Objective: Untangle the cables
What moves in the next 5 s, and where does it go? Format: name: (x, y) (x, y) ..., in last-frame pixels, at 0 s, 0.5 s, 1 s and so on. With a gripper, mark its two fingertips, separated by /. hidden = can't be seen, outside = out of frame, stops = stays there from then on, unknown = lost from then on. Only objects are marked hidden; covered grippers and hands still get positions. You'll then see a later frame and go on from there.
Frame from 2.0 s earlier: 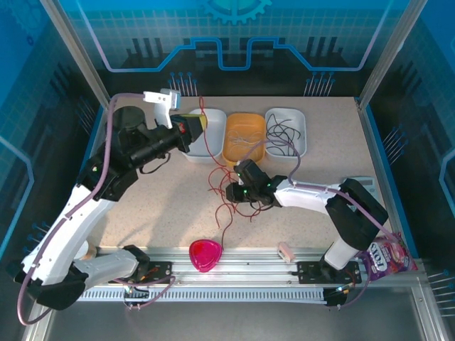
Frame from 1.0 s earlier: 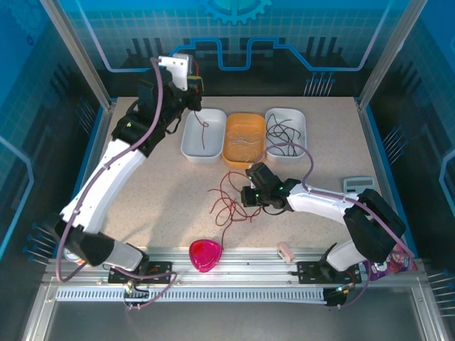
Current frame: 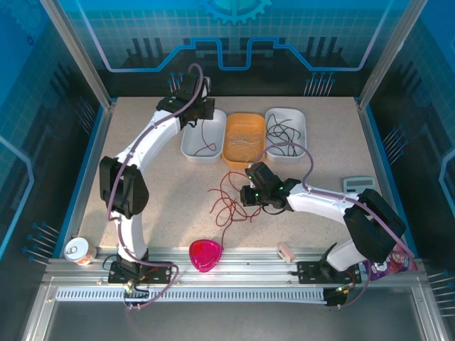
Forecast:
red cable: (227, 211) (227, 211) (227, 211) (227, 211) (227, 211) (227, 211) (227, 211) (227, 203) (221, 183) (206, 151) (183, 134)
robot's left gripper: (206, 108)/(206, 108) (210, 123)/(213, 124) (203, 124)/(218, 128) (201, 147)/(224, 153) (216, 192)/(234, 198) (228, 210)/(237, 214) (226, 213)/(228, 214) (227, 202)/(227, 202) (222, 180)/(223, 180) (202, 153)/(202, 153) (174, 137)/(175, 137)
robot's right gripper: (243, 196)/(245, 196) (243, 196)/(245, 196) (243, 196)/(245, 196) (244, 191)/(250, 191) (257, 173)/(280, 176) (271, 177)/(295, 182) (274, 177)/(298, 184) (273, 177)/(297, 183) (266, 187)/(290, 191) (244, 200)/(268, 195) (225, 208)/(247, 195)

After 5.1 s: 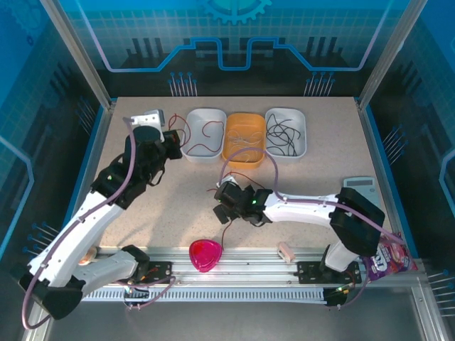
red cable: (178, 130) (184, 115) (199, 119) (202, 131) (203, 142) stops
red cable: (235, 195) (235, 195) (237, 195) (240, 195) (240, 195) (240, 195) (241, 195) (244, 197) stops
robot's left gripper: (173, 132)/(174, 132) (180, 115)/(181, 115) (193, 112)/(193, 112) (199, 121)/(199, 121) (197, 125)/(205, 123) (196, 130)/(217, 127) (199, 166)/(225, 166) (206, 193)/(228, 186) (218, 190)/(237, 183) (222, 192)/(232, 188) (226, 194)/(236, 190)
robot's right gripper: (222, 209)/(244, 195) (228, 214)/(247, 199) (236, 205)/(257, 196) (243, 200)/(262, 193) (242, 196)/(263, 189) (243, 190)/(268, 182) (259, 183)/(285, 178) (265, 183)/(291, 180) (273, 182)/(299, 182) stops

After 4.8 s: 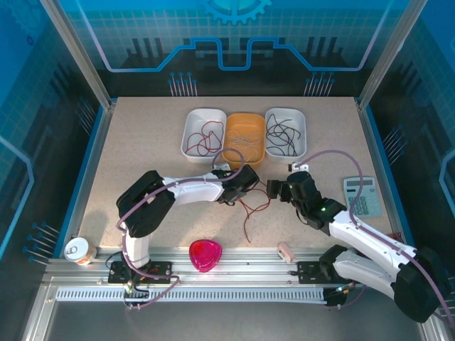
red cable: (245, 197) (240, 202) (238, 198) (235, 199) (231, 193) (219, 187) (199, 168) (183, 148) (182, 126) (184, 114) (188, 112)
red cable: (247, 199) (244, 202) (243, 202) (242, 202) stops
robot's left gripper: (224, 193)/(235, 189) (231, 193)/(232, 193) (232, 183)/(232, 183) (226, 185)/(226, 185) (224, 176)/(224, 175) (219, 170)/(220, 170) (193, 149)/(193, 149) (177, 130)/(177, 130) (174, 103)/(174, 103) (173, 89)/(174, 89) (180, 86)/(181, 86)
robot's right gripper: (273, 181)/(298, 181) (271, 182)/(296, 183) (269, 185)/(294, 185) (268, 188)/(292, 188) (266, 191)/(290, 191) (255, 191)/(279, 188) stops

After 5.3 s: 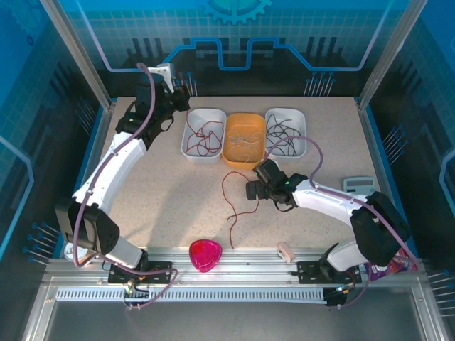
red cable: (193, 117) (196, 118) (200, 122) (201, 127) (202, 130) (203, 132) stops
robot's left gripper: (185, 89)/(185, 89) (189, 91)/(190, 91) (198, 97)/(198, 97) (202, 107)/(203, 107) (205, 116)/(205, 116) (205, 118)/(205, 118) (206, 119)/(211, 119) (202, 117)/(215, 117) (193, 115)/(217, 116) (191, 153)/(217, 153) (178, 171)/(202, 165)
robot's right gripper: (253, 190)/(277, 187) (252, 189)/(277, 187) (253, 190)/(277, 187) (253, 190)/(278, 188) (253, 189)/(277, 187) (253, 190)/(277, 188) (253, 190)/(277, 188) (253, 190)/(277, 188) (254, 188)/(280, 186) (250, 188)/(273, 184) (243, 185)/(256, 180)

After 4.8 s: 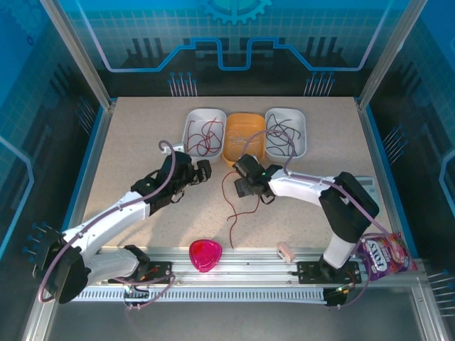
red cable: (238, 202) (238, 202) (237, 203) (235, 197) (239, 192) (238, 191) (241, 189) (244, 182) (225, 161) (210, 128) (203, 111)
robot's left gripper: (180, 169)/(205, 165) (178, 171)/(202, 164) (181, 171)/(205, 165) (195, 170)/(218, 168) (208, 167)/(226, 169) (219, 175)/(232, 176) (234, 171)/(234, 171) (235, 165)/(236, 165) (217, 144)/(217, 144) (195, 110)/(196, 110) (190, 87)/(190, 87)
robot's right gripper: (243, 187)/(262, 181) (246, 185)/(254, 182) (249, 184)/(249, 183) (247, 171)/(247, 171) (255, 165)/(255, 165) (255, 165)/(255, 165) (254, 167)/(255, 166) (256, 170)/(267, 168) (261, 168)/(285, 166) (266, 173)/(291, 173) (268, 176)/(293, 177)

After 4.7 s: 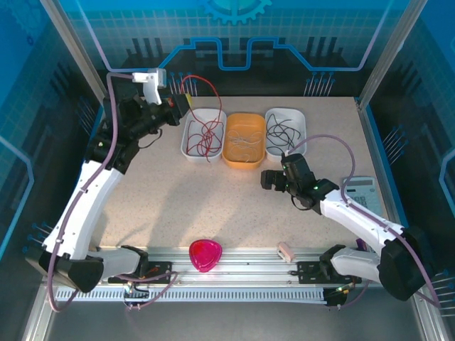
red cable: (203, 115) (202, 108) (201, 106) (200, 110) (198, 117) (203, 126) (205, 132) stops
robot's left gripper: (189, 97)/(189, 97) (190, 83)/(190, 83) (190, 76)/(190, 76) (189, 87)/(189, 87) (181, 94)/(181, 94) (200, 111)/(200, 110) (200, 124)/(200, 124) (193, 132)/(195, 131) (190, 133)/(195, 132) (194, 133)/(198, 132) (196, 135)/(206, 133)

